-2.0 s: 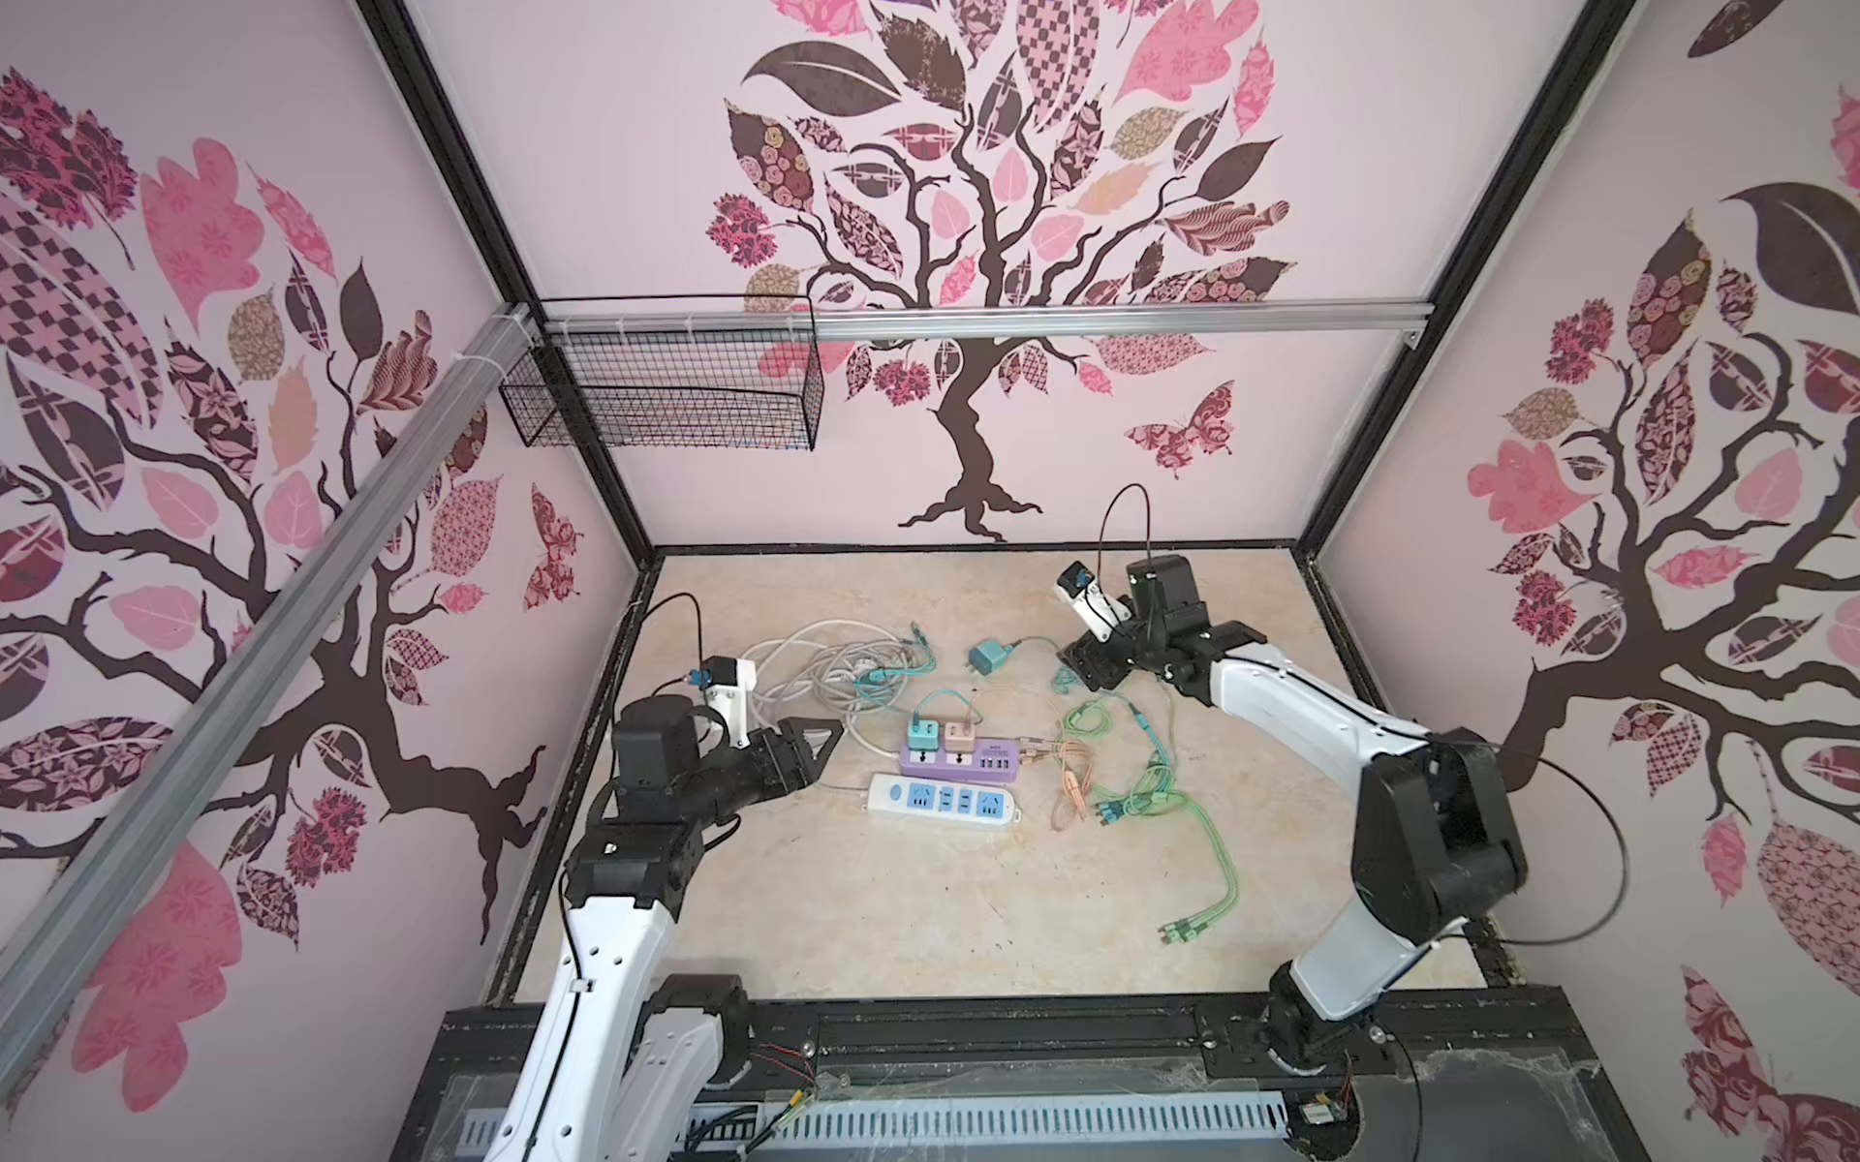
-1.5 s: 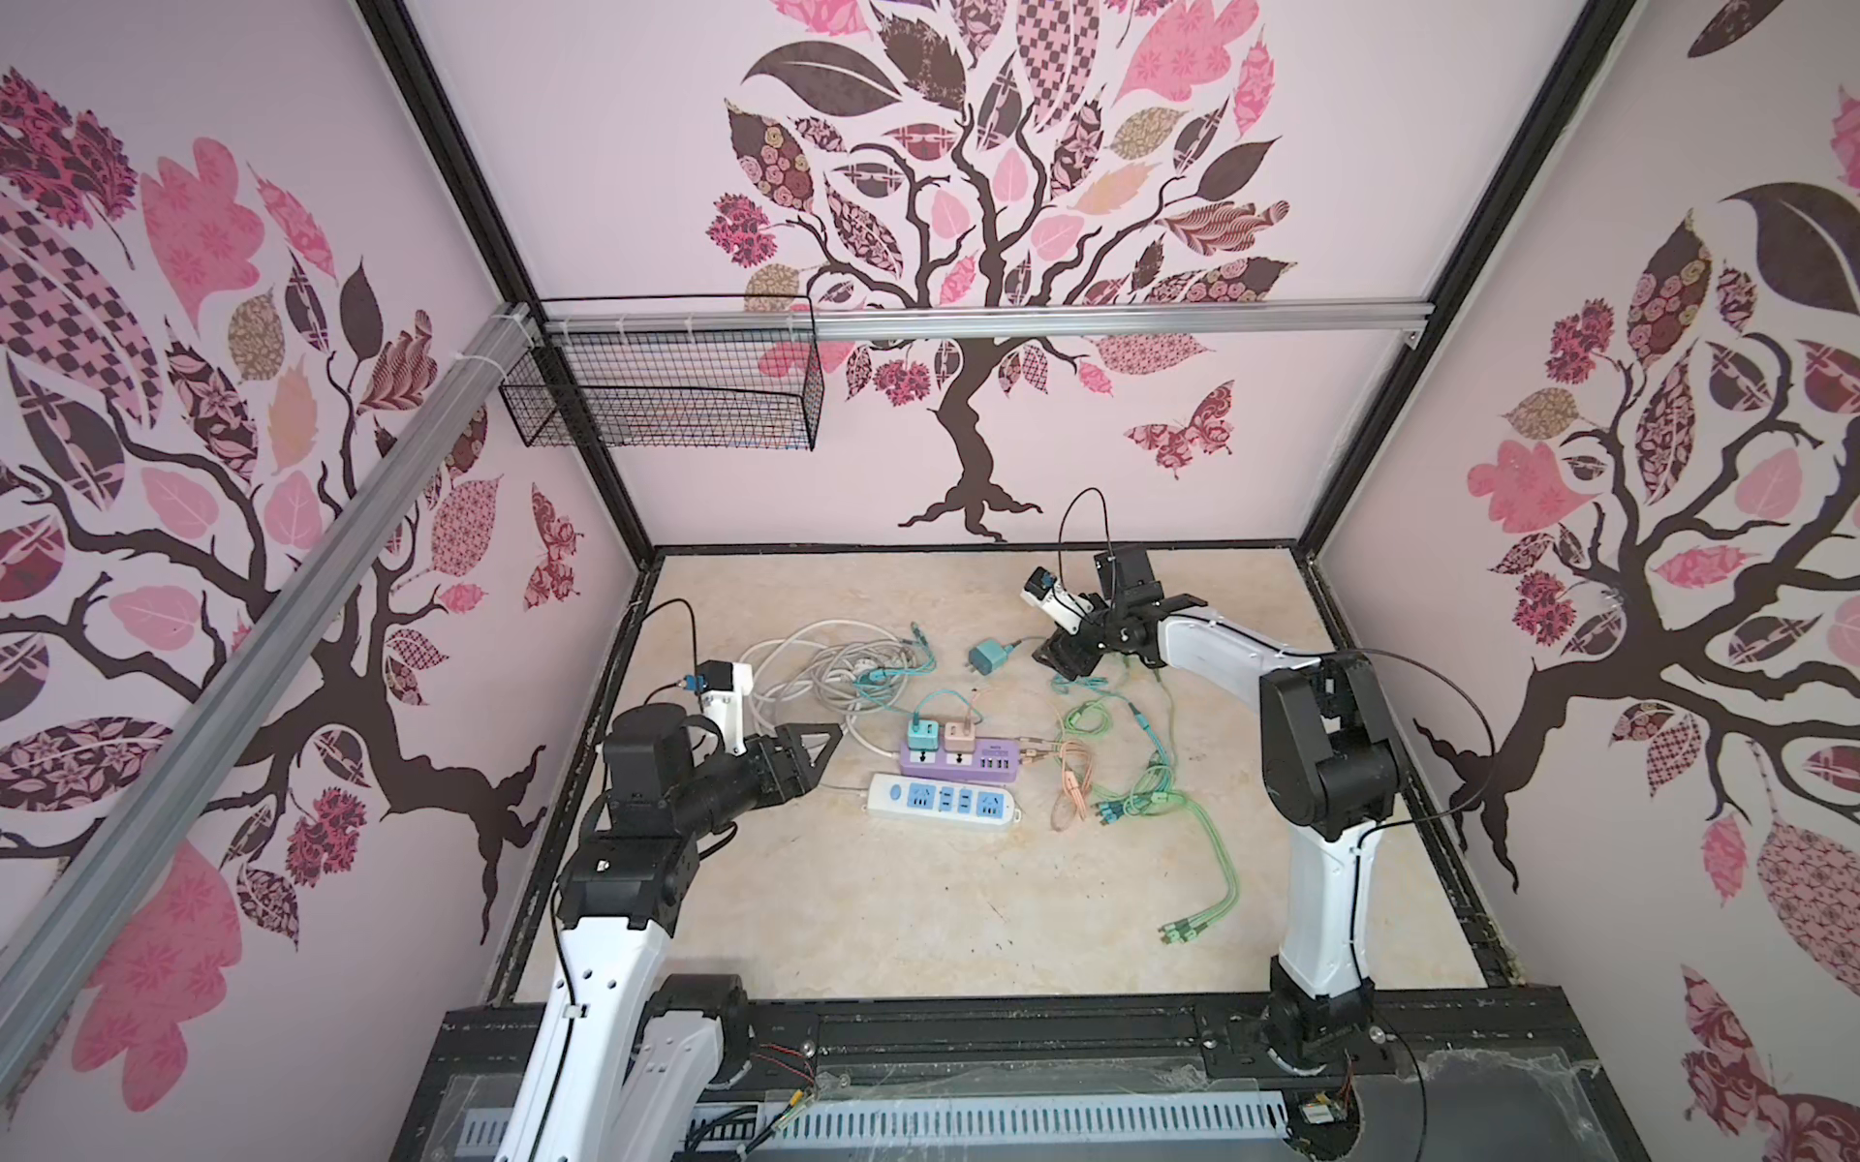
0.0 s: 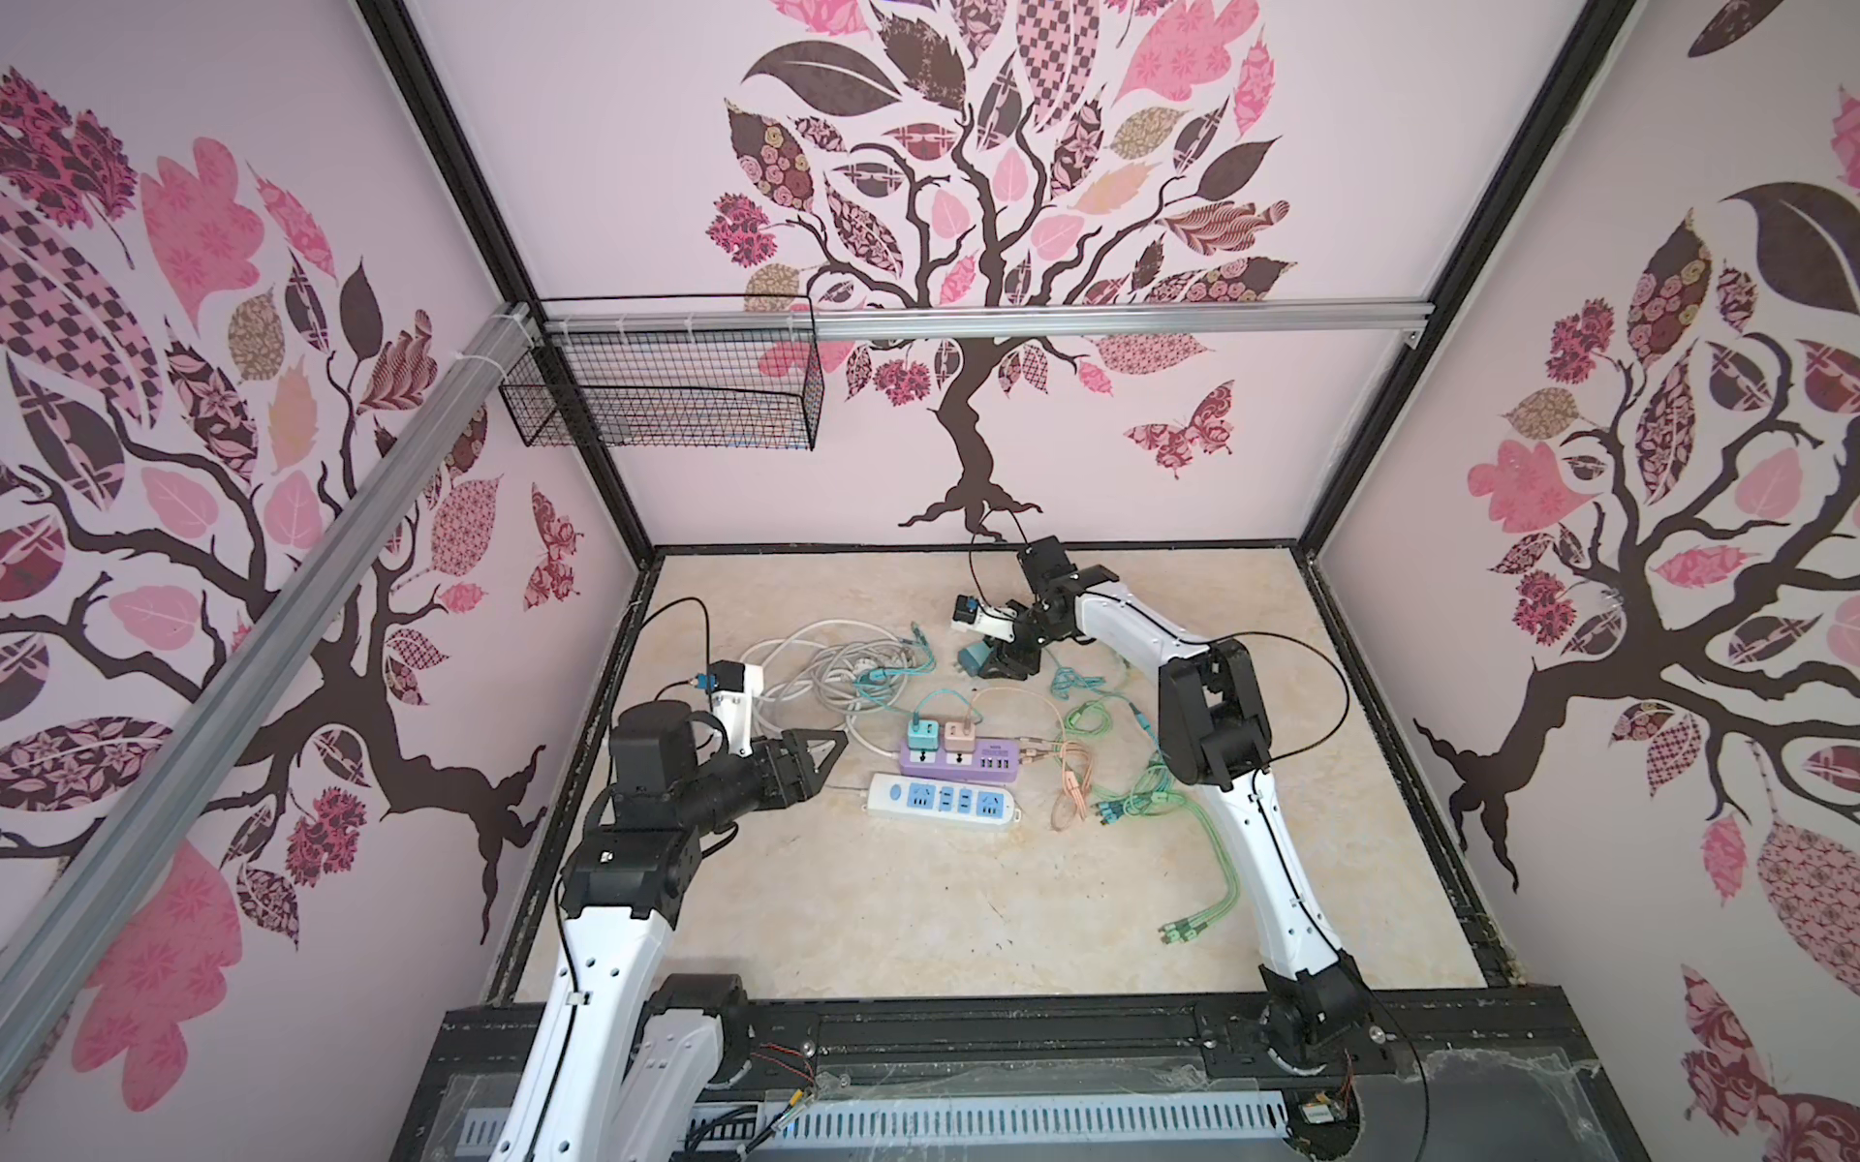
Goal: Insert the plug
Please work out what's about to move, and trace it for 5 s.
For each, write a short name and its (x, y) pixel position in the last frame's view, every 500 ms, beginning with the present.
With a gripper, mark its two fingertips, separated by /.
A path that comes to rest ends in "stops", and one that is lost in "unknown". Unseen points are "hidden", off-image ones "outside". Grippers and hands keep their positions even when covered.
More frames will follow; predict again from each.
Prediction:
teal charger plug: (979, 657) (994, 684) (1000, 698) (999, 704) (997, 709) (997, 709) (992, 706) (991, 706) (1040, 625) (1081, 625) (1089, 639)
robot's left gripper: (807, 745)/(844, 739) (808, 741)/(845, 736) (806, 739)/(842, 736) (806, 740)/(842, 736) (806, 740)/(842, 736) (810, 740)/(846, 736) (811, 740)/(847, 739) (811, 746)/(847, 746) (847, 747)/(880, 752) (924, 748)/(964, 765) (1002, 705)/(1052, 731)
robot's right gripper: (979, 675)/(982, 646) (1001, 698)/(1008, 679) (1031, 713)/(1054, 685) (1007, 628)/(1035, 604) (995, 692)/(1037, 685) (988, 686)/(1029, 691) (984, 698)/(1015, 701) (990, 696)/(1018, 698) (1023, 619)/(1051, 623) (1059, 619)/(1082, 623) (1084, 641)/(1098, 651)

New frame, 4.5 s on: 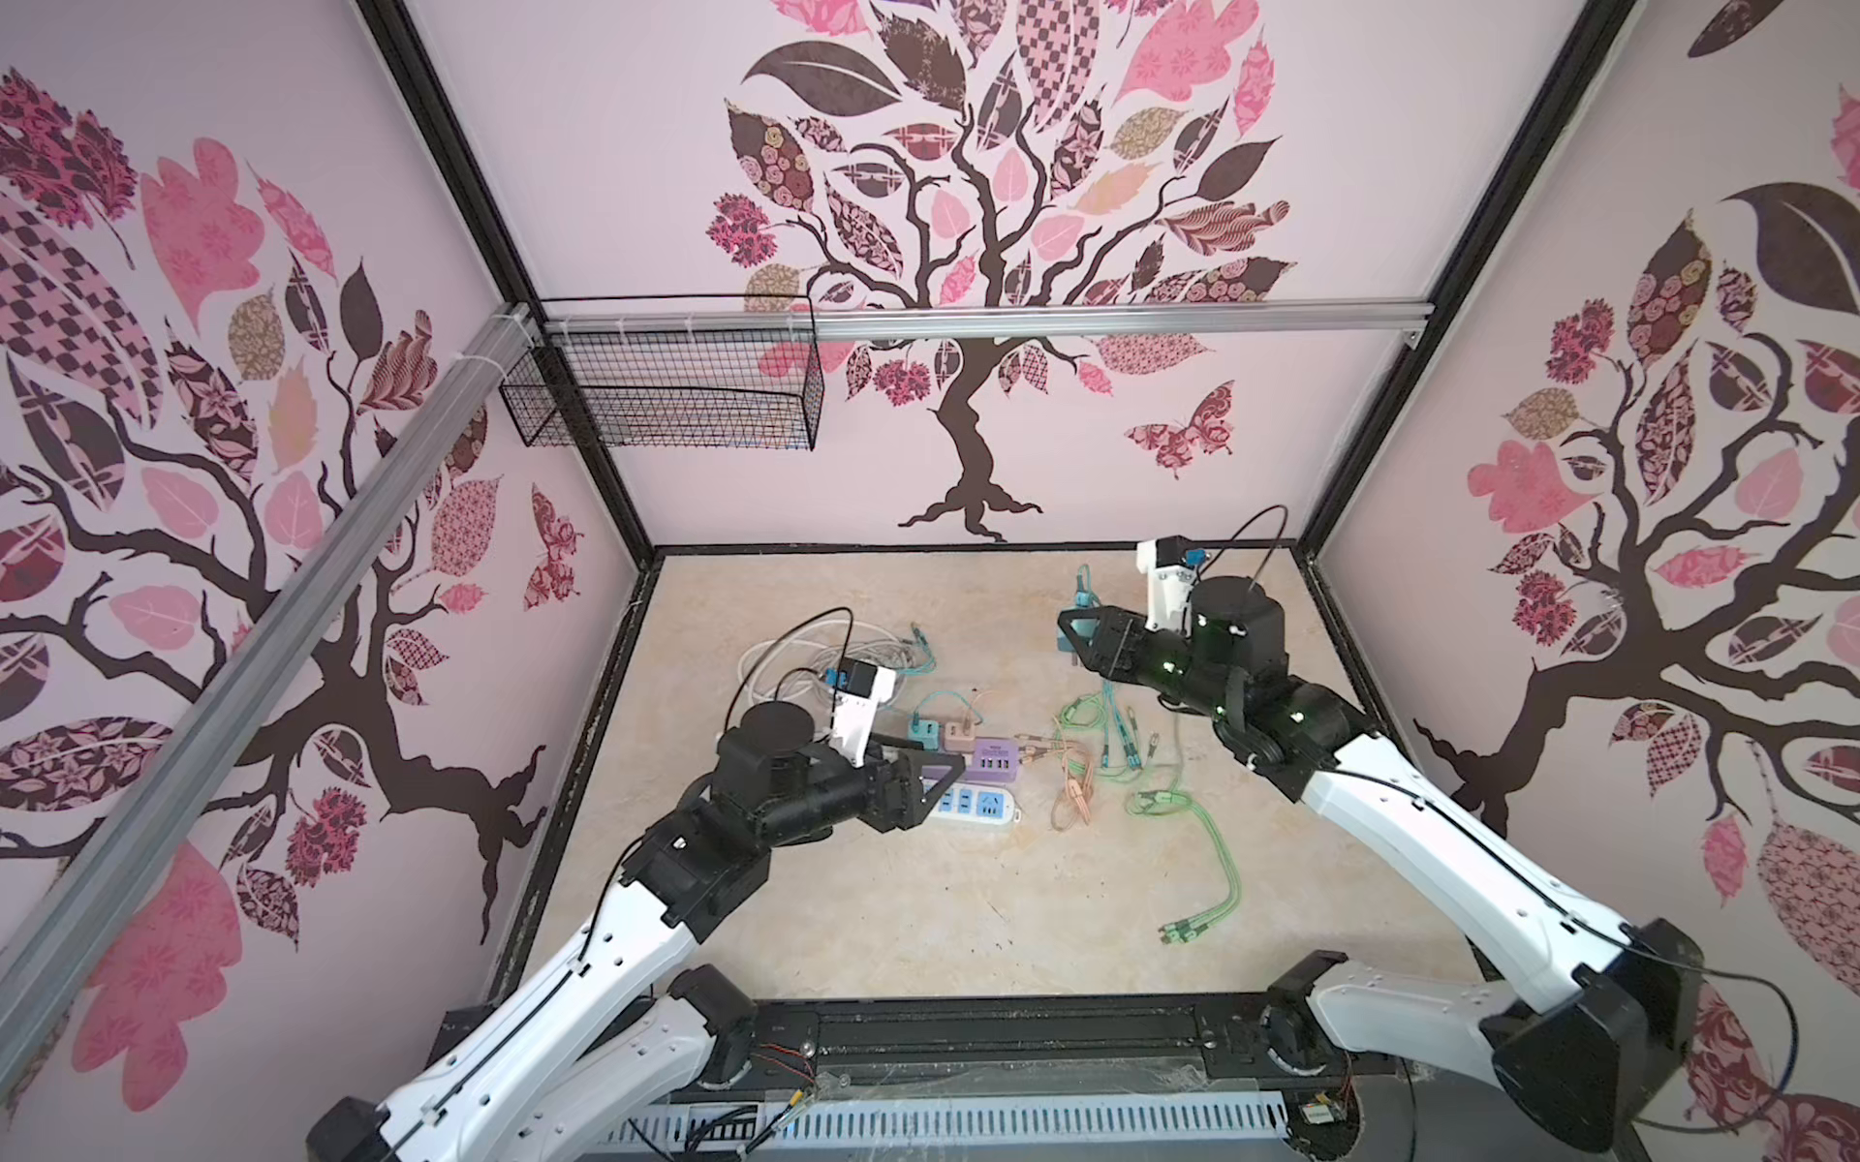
teal charger plug: (1081, 625) (1089, 639) (1097, 654) (1101, 665) (1102, 672) (1103, 672) (1097, 660) (1072, 657) (1021, 666) (1046, 683) (1077, 693)
teal charging cable: (1113, 720) (1116, 725) (1120, 729) (1122, 733) (1122, 735) (1121, 734) (1120, 729) (1110, 726) (1086, 726) (1078, 786) (1092, 817)
robot's left gripper: (924, 748)/(964, 765) (1002, 705)/(1052, 731) (1051, 696)/(1102, 734) (1065, 672)/(1118, 705) (1078, 663)/(1125, 689) (1078, 664)/(1126, 688) (1091, 673)/(1118, 687) (1058, 646)/(1080, 655) (993, 659)/(1012, 669) (1034, 699)/(1048, 711) (1068, 691)/(1079, 702)
robot's right gripper: (1059, 619)/(1082, 623) (1084, 641)/(1098, 651) (1091, 642)/(1101, 656) (1096, 649)/(1103, 664) (1099, 653)/(1105, 668) (1101, 657)/(1106, 673) (1099, 660)/(1103, 676) (1095, 671)/(1108, 687) (1084, 699)/(1086, 686) stops

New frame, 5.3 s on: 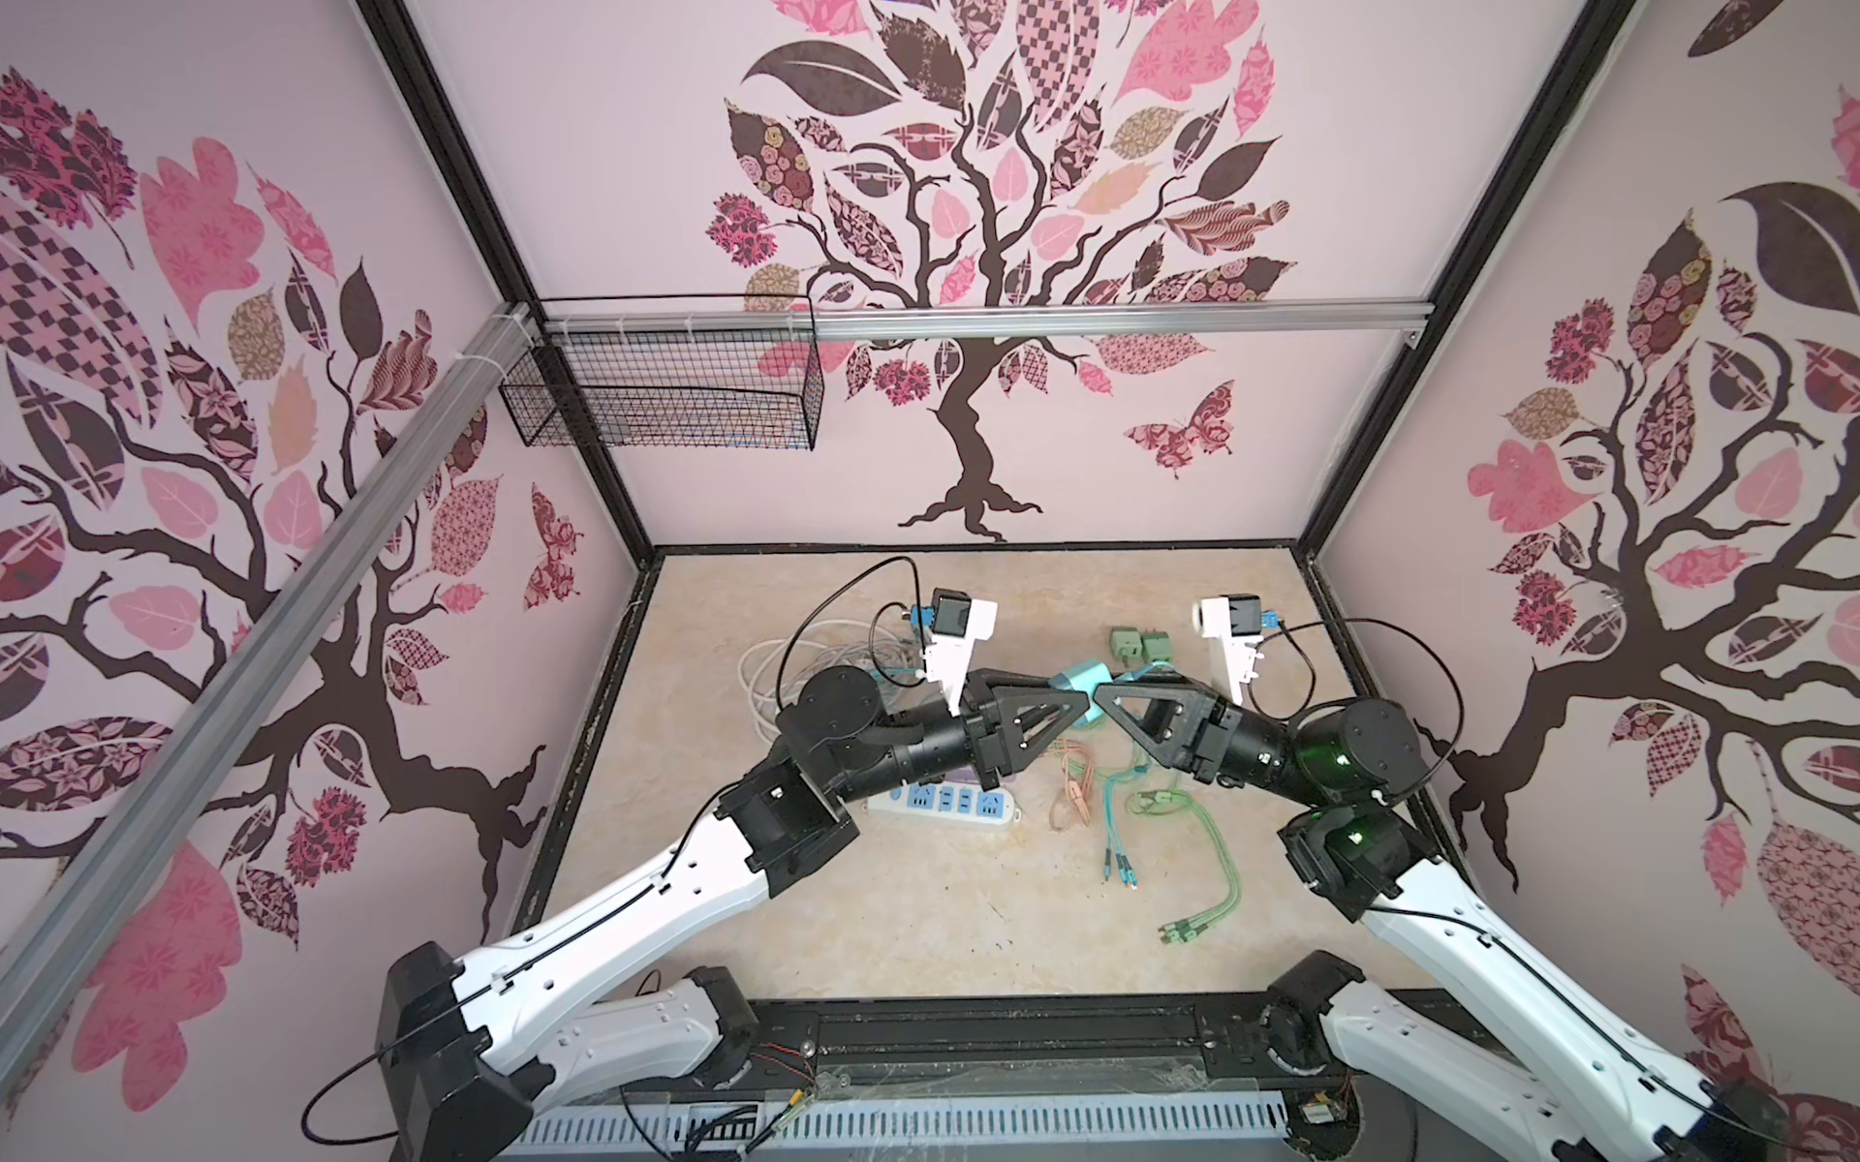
teal charger plug: (1084, 691) (1076, 688) (1052, 703) (986, 772) (933, 829) (916, 825) (919, 802) (921, 784) stops
teal charging cable: (1116, 796) (1121, 783) (1122, 781) (1076, 823) (1009, 864) (989, 870) (997, 860) stops
robot's left gripper: (1074, 688)/(1085, 699) (1062, 681)/(1085, 703) (855, 689)/(891, 701) (799, 753)/(841, 737) (793, 774)/(835, 757) (818, 784)/(852, 769) (850, 785)/(872, 776) (863, 794)/(878, 788) stops
robot's right gripper: (1095, 691)/(1088, 682) (1100, 688)/(1095, 680) (1060, 705)/(1064, 693) (977, 766)/(985, 750) (913, 865)/(922, 844) (915, 825)/(928, 809) (915, 801)/(927, 785) (916, 793)/(926, 777) stops

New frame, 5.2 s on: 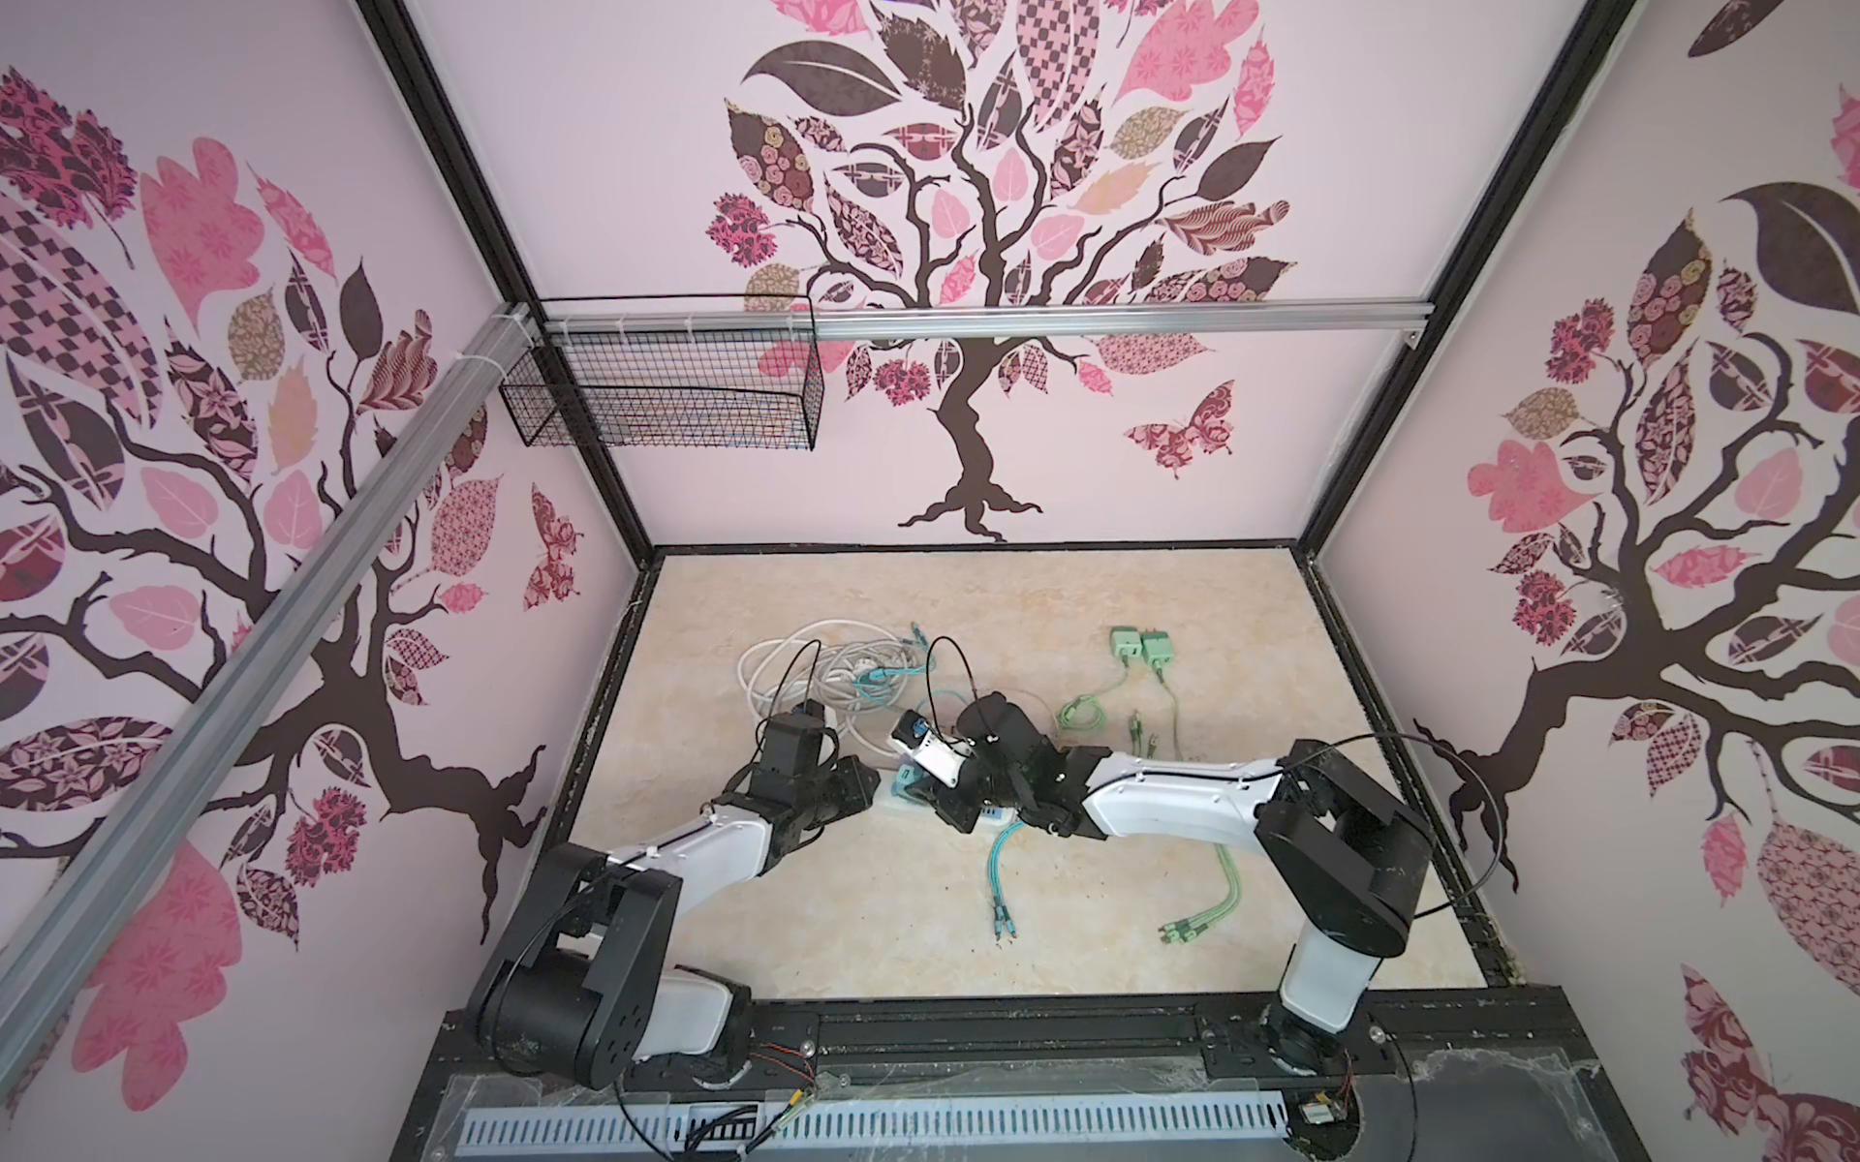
robot's right gripper: (909, 788)/(917, 771) (913, 788)/(922, 771) (914, 788)/(921, 770) (917, 793)/(924, 774) (925, 793)/(931, 775) (926, 795)/(932, 777) (925, 795)/(932, 777) (938, 808)/(950, 782) (959, 826)/(975, 794) (963, 862)/(972, 827) (1014, 813)/(1037, 788)

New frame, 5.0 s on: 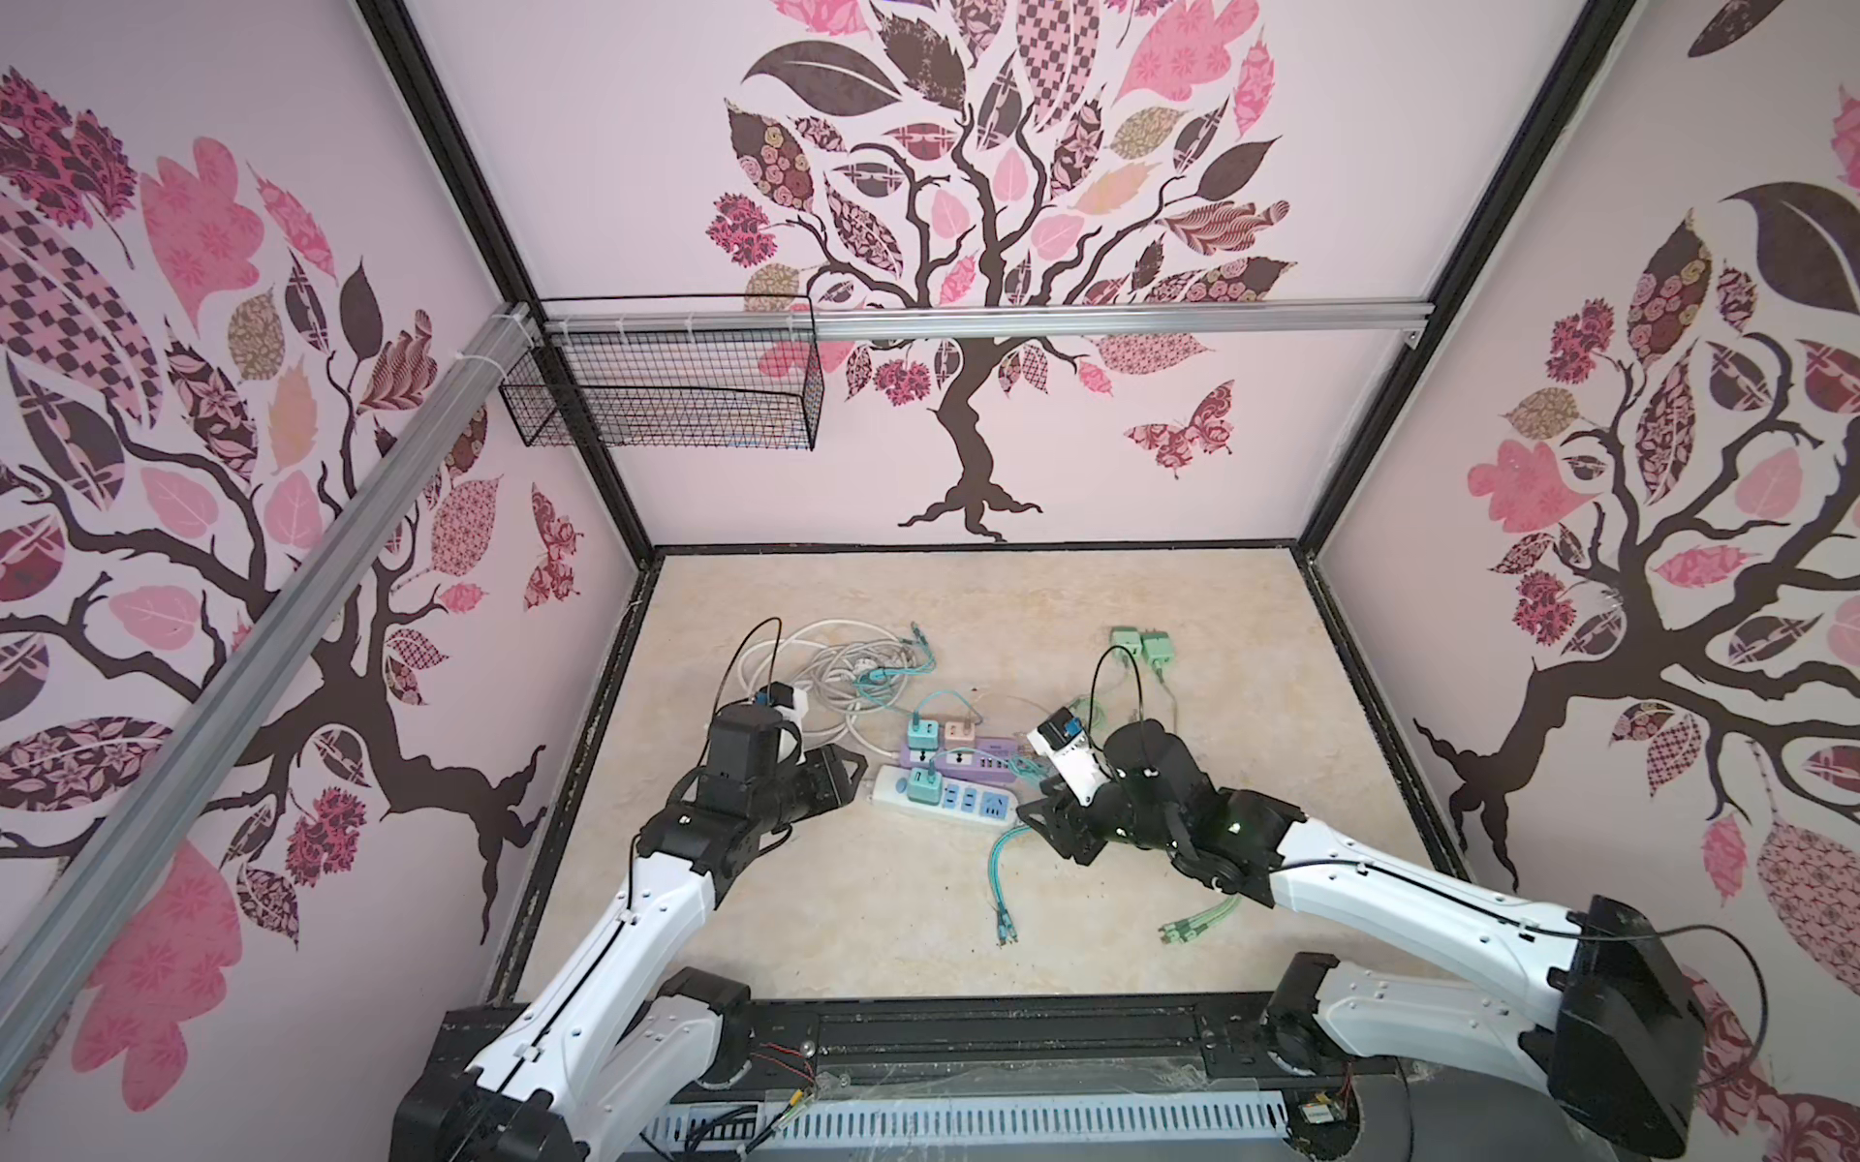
teal charging cable: (1003, 851) (1003, 851) (983, 867) (957, 884) (932, 897) stops
robot's right gripper: (1019, 812)/(1042, 789) (1035, 789)/(1057, 771) (1019, 783)/(1020, 782) (980, 791)/(981, 789) (949, 826)/(953, 822) (951, 842)/(971, 826) (1023, 758)/(1064, 738) (1107, 666)/(1160, 668) (1092, 622)/(1141, 620) (1103, 629)/(1147, 628) (1103, 641)/(1143, 640)

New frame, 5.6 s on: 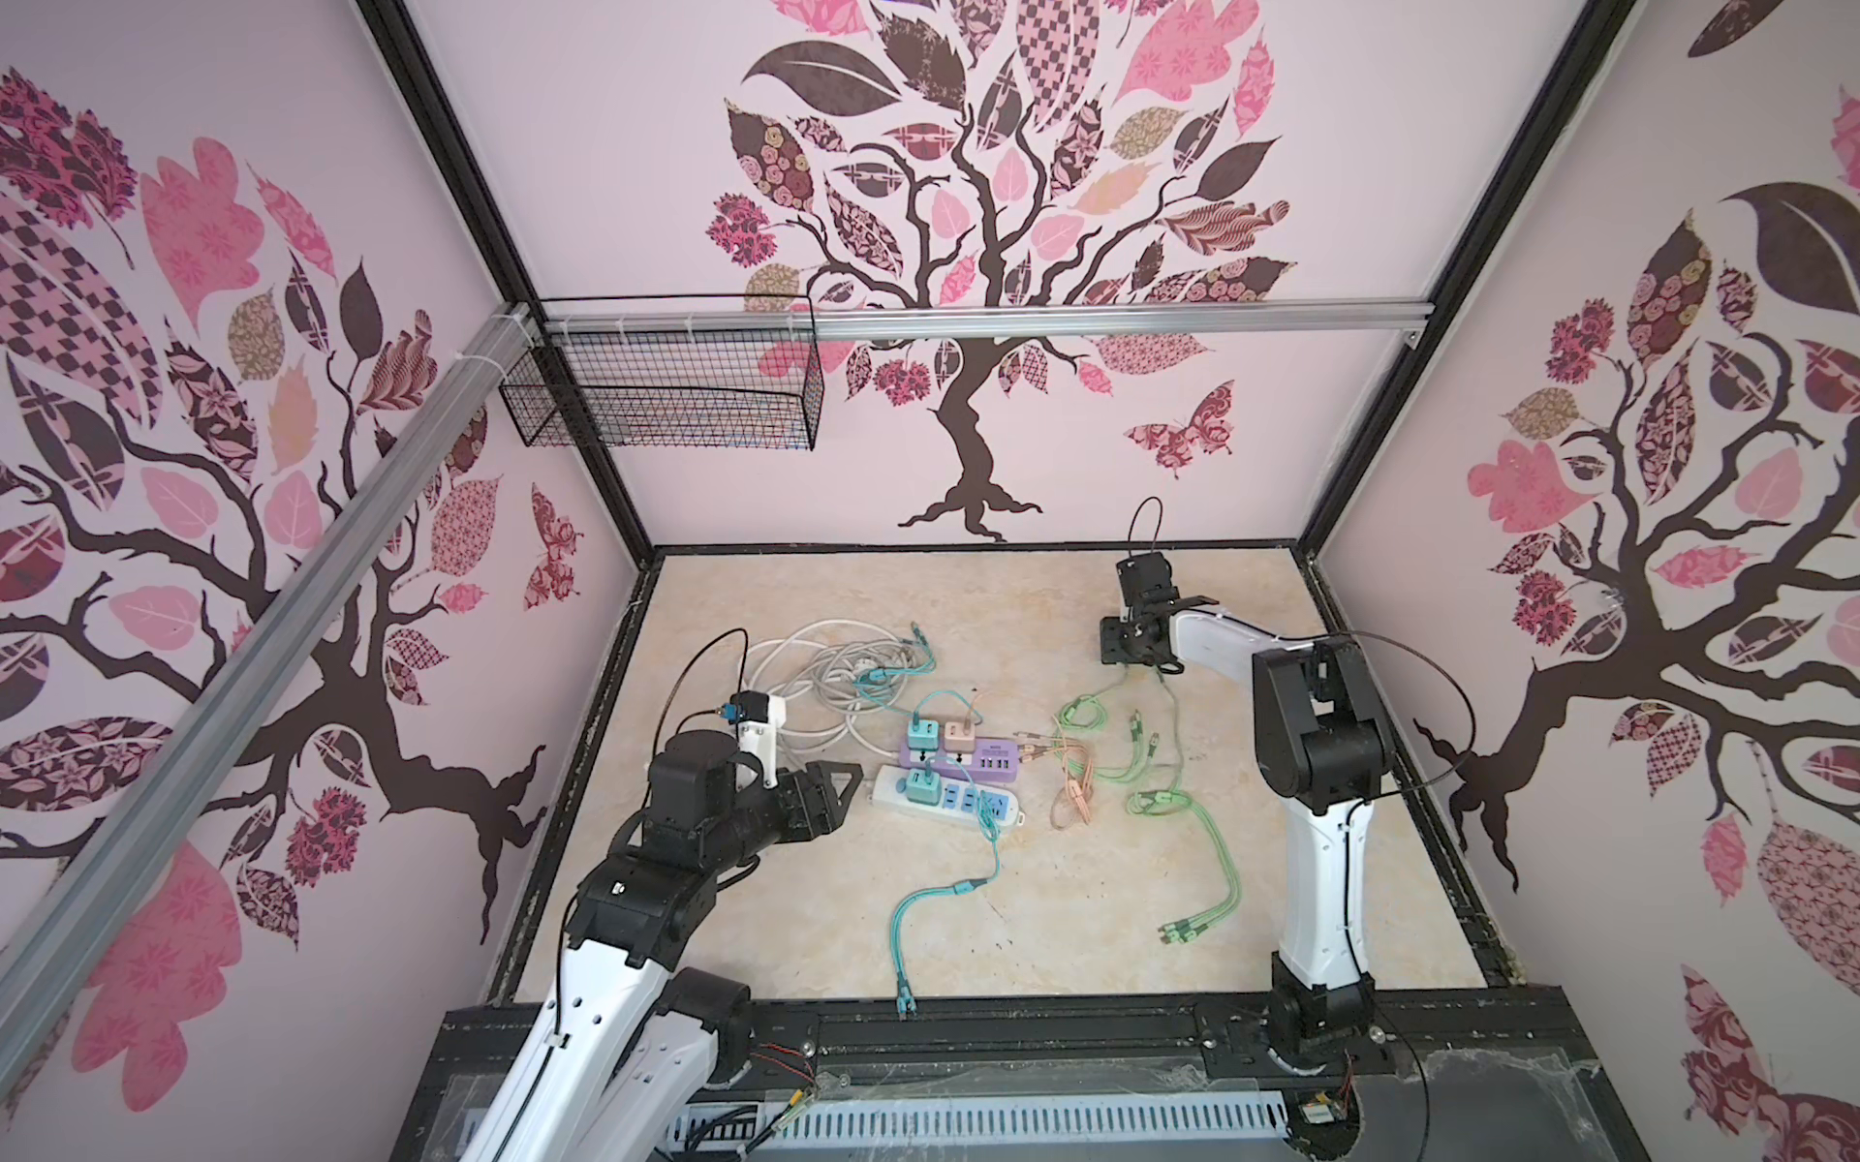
green charger plug: (1125, 642) (1125, 642) (1128, 633) (1149, 564) (1103, 579) (1054, 676) (1048, 735) (1040, 749) stops
green charging cable: (1104, 726) (1104, 725) (1106, 723) (1128, 709) (1122, 708) (1082, 787) (1083, 824) (1078, 834) stops
robot's left gripper: (816, 779)/(860, 773) (815, 779)/(860, 773) (816, 779)/(860, 773) (821, 779)/(865, 772) (849, 771)/(887, 766) (901, 758)/(925, 758) (945, 752)/(966, 748) (993, 766)/(1016, 761) (1000, 758)/(1021, 752) stops
robot's right gripper: (1108, 644)/(1141, 643) (1112, 645)/(1138, 645) (1115, 648)/(1141, 647) (1136, 568)/(1165, 565) (1109, 575)/(1136, 563) (1052, 701)/(1071, 679) (1037, 766)/(1051, 740) (1023, 777)/(1038, 748) stops

